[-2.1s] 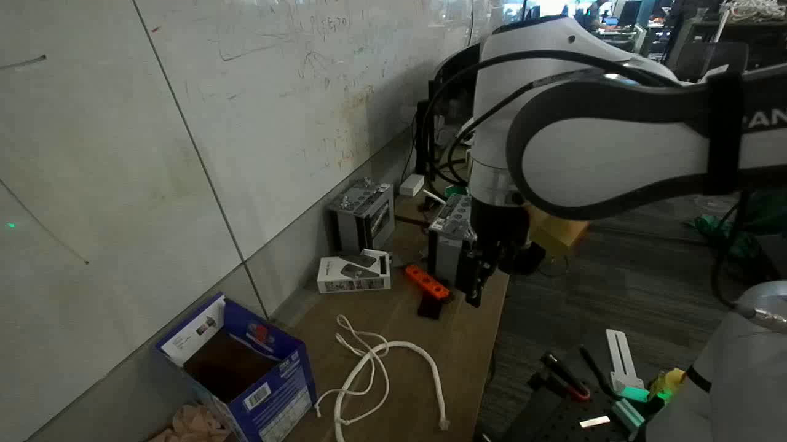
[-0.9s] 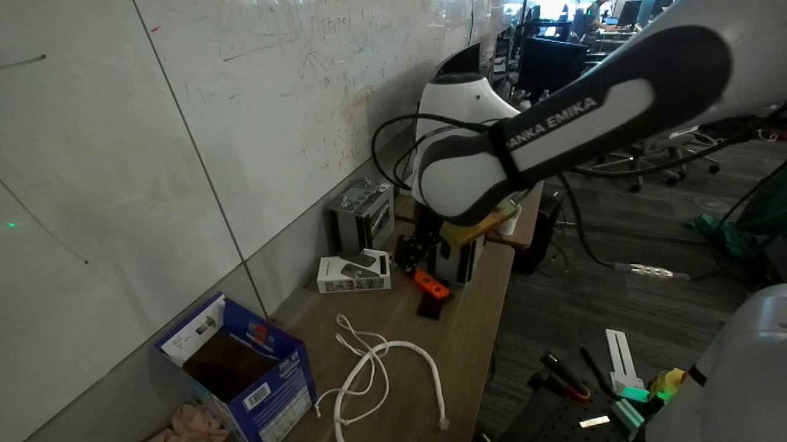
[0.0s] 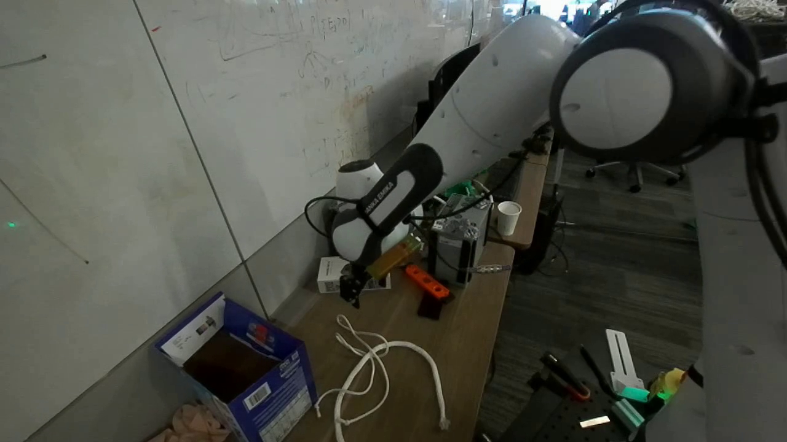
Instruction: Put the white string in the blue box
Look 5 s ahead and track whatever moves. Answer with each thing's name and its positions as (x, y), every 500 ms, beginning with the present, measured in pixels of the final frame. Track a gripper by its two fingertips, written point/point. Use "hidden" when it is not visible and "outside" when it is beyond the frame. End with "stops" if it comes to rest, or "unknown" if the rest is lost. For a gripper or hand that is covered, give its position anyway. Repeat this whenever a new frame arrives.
gripper: (382, 286)/(358, 305) (374, 314)/(355, 335) (368, 326)/(350, 349) (365, 329)/(346, 351) (365, 331)/(345, 354) (360, 331)/(340, 353) (363, 330)/(342, 353) (363, 330)/(343, 352) (354, 336)/(345, 346) stops

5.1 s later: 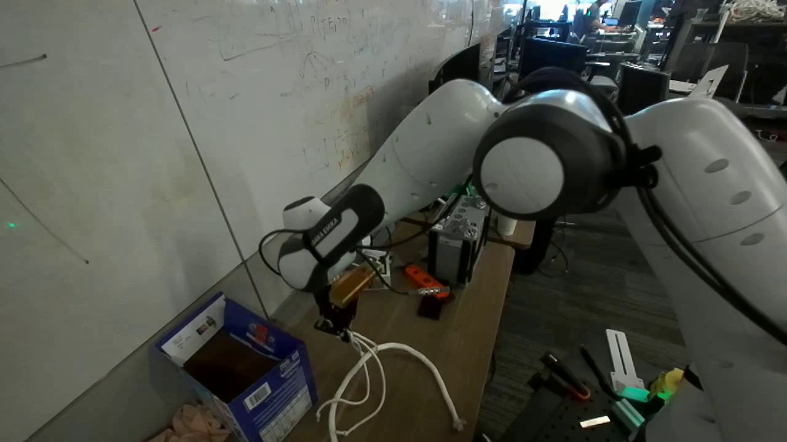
white string: (376, 383) (339, 351) (283, 330) (223, 328) (199, 309) (202, 291) (211, 276) (208, 280) (198, 296) (190, 309) (194, 308)
gripper: (349, 338)/(348, 340) (316, 300)/(314, 302) (241, 262)/(237, 264) (162, 245)/(156, 247) (133, 210)/(127, 212) (130, 164)/(124, 166) (158, 171)/(153, 172) (171, 189)/(166, 191) (147, 205)/(142, 207) (121, 221)/(115, 224) (128, 216)/(123, 218)

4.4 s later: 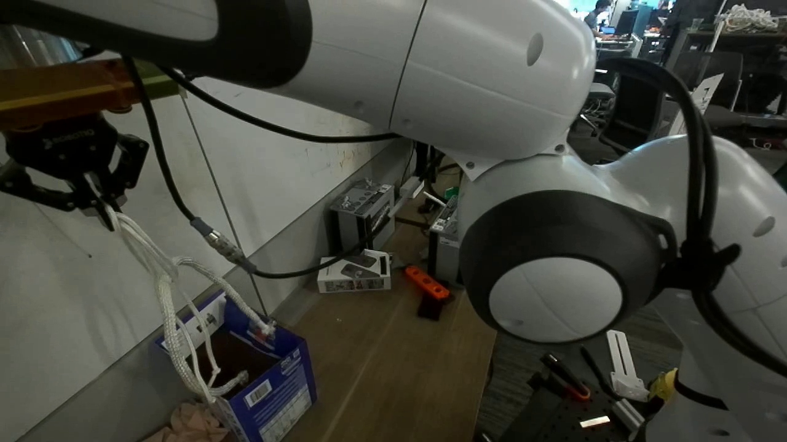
white string: (189, 309) (193, 308) (206, 303) (224, 303) (232, 310) (238, 316) (240, 320) (241, 344) (243, 361) stops
gripper: (122, 221)/(116, 223) (124, 218)/(118, 221) (154, 208)/(149, 211) (180, 214)/(176, 216) (189, 232)/(186, 234) (200, 247)/(197, 250) (200, 263)/(198, 265) (206, 261)/(197, 274) (231, 243)/(207, 275) (275, 172)/(236, 200) (300, 159)/(261, 182)

